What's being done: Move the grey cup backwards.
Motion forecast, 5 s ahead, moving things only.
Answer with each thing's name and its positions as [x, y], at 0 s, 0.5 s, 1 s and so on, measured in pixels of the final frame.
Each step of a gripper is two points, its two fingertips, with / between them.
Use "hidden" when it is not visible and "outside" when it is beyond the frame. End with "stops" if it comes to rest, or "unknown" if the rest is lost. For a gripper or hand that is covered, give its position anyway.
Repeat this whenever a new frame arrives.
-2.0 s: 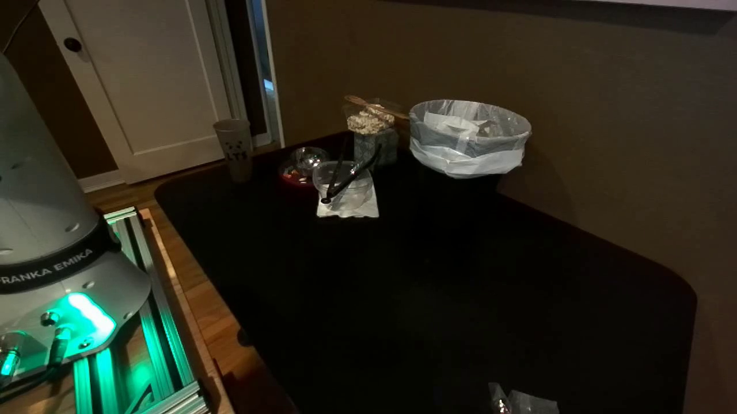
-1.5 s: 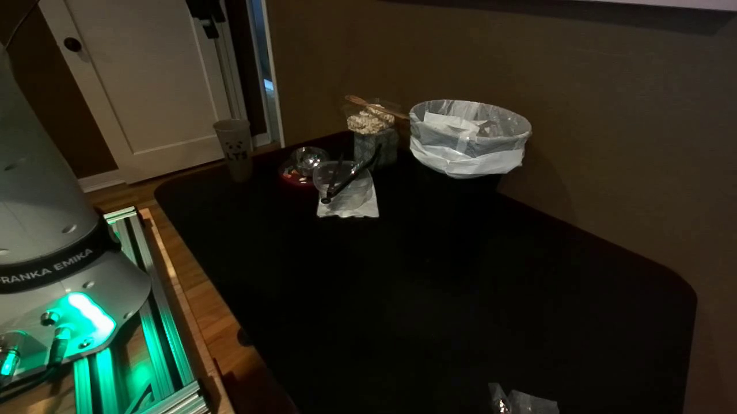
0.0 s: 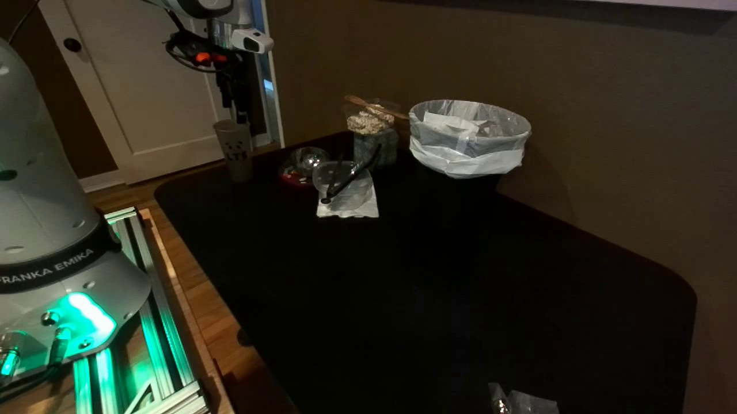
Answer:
grey cup with black print: [235, 149] [235, 149] [235, 149] [235, 149] [235, 149] [233, 148] [237, 132] [243, 110] [267, 100] [291, 98] [304, 101]
gripper: [243, 121]/[229, 107] [229, 136]/[208, 119] [236, 134]/[217, 117] [242, 139]/[225, 124] [240, 140]/[232, 133] [240, 139]/[239, 138] [242, 128]/[241, 127] [250, 94]/[249, 93] [272, 89]/[271, 88] [295, 89]/[295, 88] [309, 93]/[308, 92]

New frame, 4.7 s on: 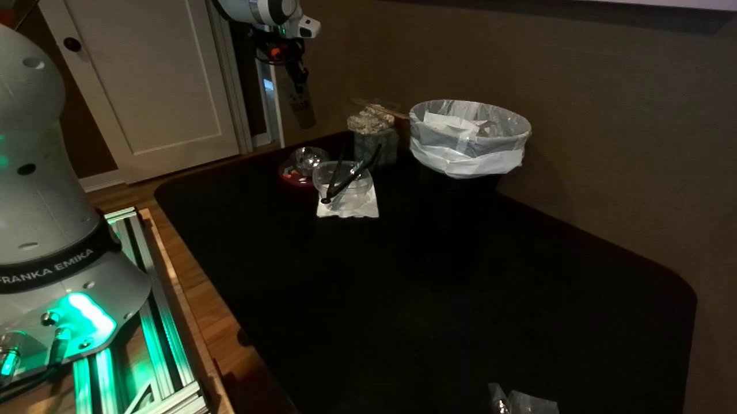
grey cup with black print: [297, 99] [310, 103] [327, 108] [329, 113] [332, 118] [336, 125] stops
gripper: [301, 90]/[300, 90] [311, 95]/[310, 94] [327, 99]/[326, 98] [329, 104]/[328, 103] [331, 107]/[331, 106] [335, 112]/[335, 111] [339, 115]/[339, 114] [339, 115]/[339, 114] stops

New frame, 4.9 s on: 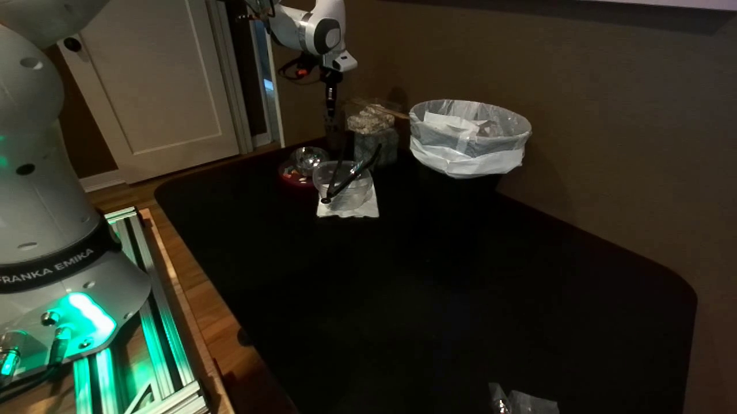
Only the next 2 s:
gripper: [333, 114]/[333, 114] [331, 115]/[332, 110] [330, 114]/[331, 102] [329, 103]/[328, 91] [329, 79]/[326, 67]

